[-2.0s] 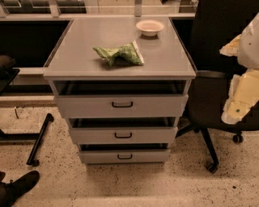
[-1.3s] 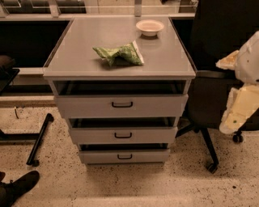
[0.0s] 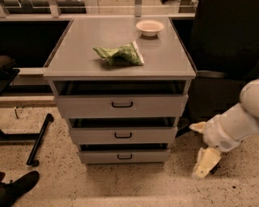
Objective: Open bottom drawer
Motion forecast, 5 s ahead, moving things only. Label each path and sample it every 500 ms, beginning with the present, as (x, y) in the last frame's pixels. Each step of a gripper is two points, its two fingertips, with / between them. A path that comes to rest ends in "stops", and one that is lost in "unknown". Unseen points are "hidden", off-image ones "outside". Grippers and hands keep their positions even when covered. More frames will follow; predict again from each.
robot gripper with yellow fingers: (190, 127)/(196, 177) (170, 149)/(173, 196) (165, 152)/(166, 198) (163, 150)/(162, 195) (156, 149)/(155, 190) (148, 158)/(140, 195) (145, 161)/(135, 196) (142, 157)/(132, 191) (140, 149)/(127, 181) (137, 147)/(124, 178) (136, 145)/(124, 176)

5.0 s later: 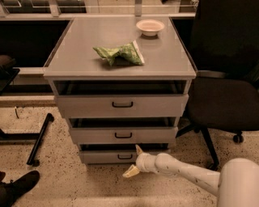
grey drawer with black handle: (124, 154) (124, 154) (124, 154) (124, 154) (124, 154) (124, 155) (124, 155) (124, 157) (124, 157) (124, 158) (124, 160)
robot gripper with yellow fingers: (136, 145)/(124, 176) (135, 144)/(122, 171) (135, 144)/(122, 167) (135, 144)/(122, 168) (135, 145)/(123, 170) (136, 147)/(124, 174) (137, 149)/(125, 177) (136, 153)/(125, 182) (136, 153)/(124, 182) (138, 155)/(125, 184) (142, 157)/(128, 185)

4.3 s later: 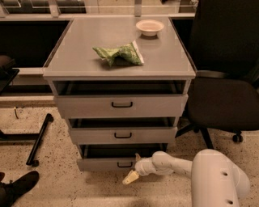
grey drawer with black handle: (124, 158) (124, 159) (125, 161) (125, 162) (125, 163) stops
robot gripper with yellow fingers: (136, 154)/(124, 183) (140, 156)/(127, 185) (144, 159)/(130, 186) (147, 161)/(131, 189) (147, 163)/(131, 191) (151, 168)/(133, 194) (152, 169)/(134, 194) (151, 166)/(133, 192) (145, 161)/(130, 188) (140, 158)/(126, 185) (137, 160)/(124, 185)

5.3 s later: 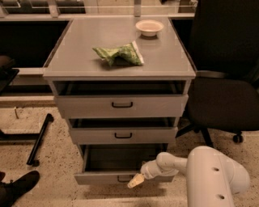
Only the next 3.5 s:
grey drawer with black handle: (125, 165) (125, 170) (125, 175) stops
robot gripper with yellow fingers: (142, 162)/(129, 186) (147, 169)/(132, 193) (151, 176)/(135, 199) (151, 178)/(135, 201) (153, 182)/(136, 205) stops

